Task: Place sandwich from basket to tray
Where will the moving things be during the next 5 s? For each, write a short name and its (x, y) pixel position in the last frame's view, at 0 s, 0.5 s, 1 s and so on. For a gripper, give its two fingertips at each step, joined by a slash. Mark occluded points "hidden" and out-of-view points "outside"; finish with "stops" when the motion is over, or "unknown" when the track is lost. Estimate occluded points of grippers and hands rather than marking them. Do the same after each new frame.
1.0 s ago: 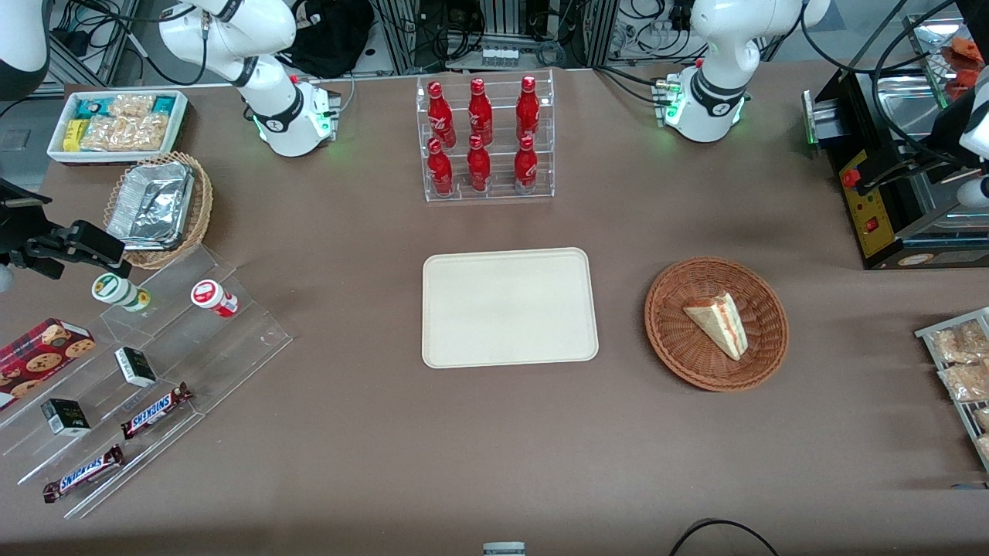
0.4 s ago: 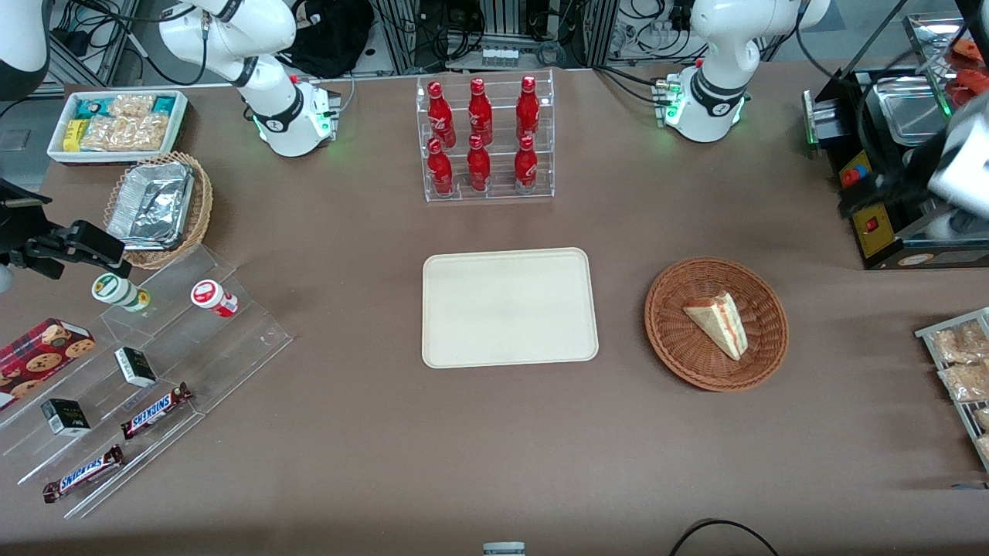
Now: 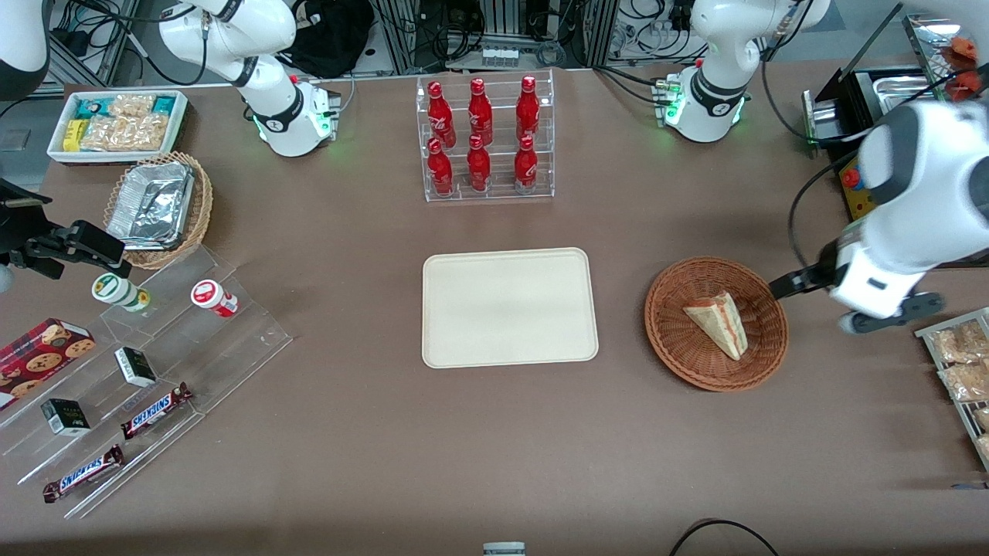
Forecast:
triangular sandwich: (719, 324) (719, 324) (719, 324) (719, 324) (726, 319) (671, 305) (570, 296) (510, 299) stops
gripper: (774, 296)/(822, 280) (727, 313)/(763, 290) (712, 317)/(744, 294) (703, 324)/(730, 304) (724, 310)/(736, 302) (668, 286)/(677, 283) (554, 266)/(561, 265) (504, 283)/(510, 283) (492, 285)/(512, 286) (496, 274)/(541, 272) (586, 259)/(640, 246)

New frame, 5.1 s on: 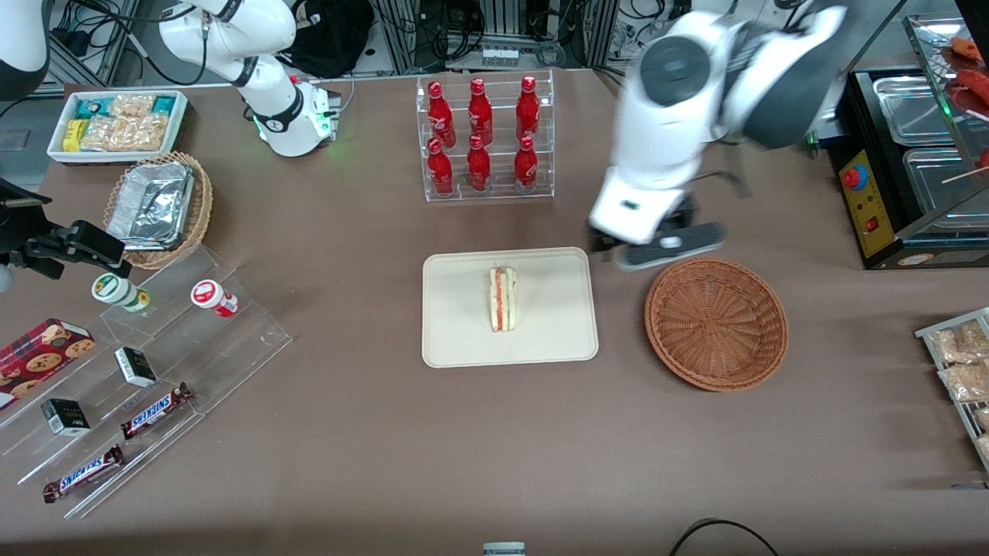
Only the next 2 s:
gripper: (612, 257)/(667, 241) (747, 210)/(807, 194) (827, 159)/(893, 151) (822, 175)/(890, 170) (832, 188)/(902, 183)

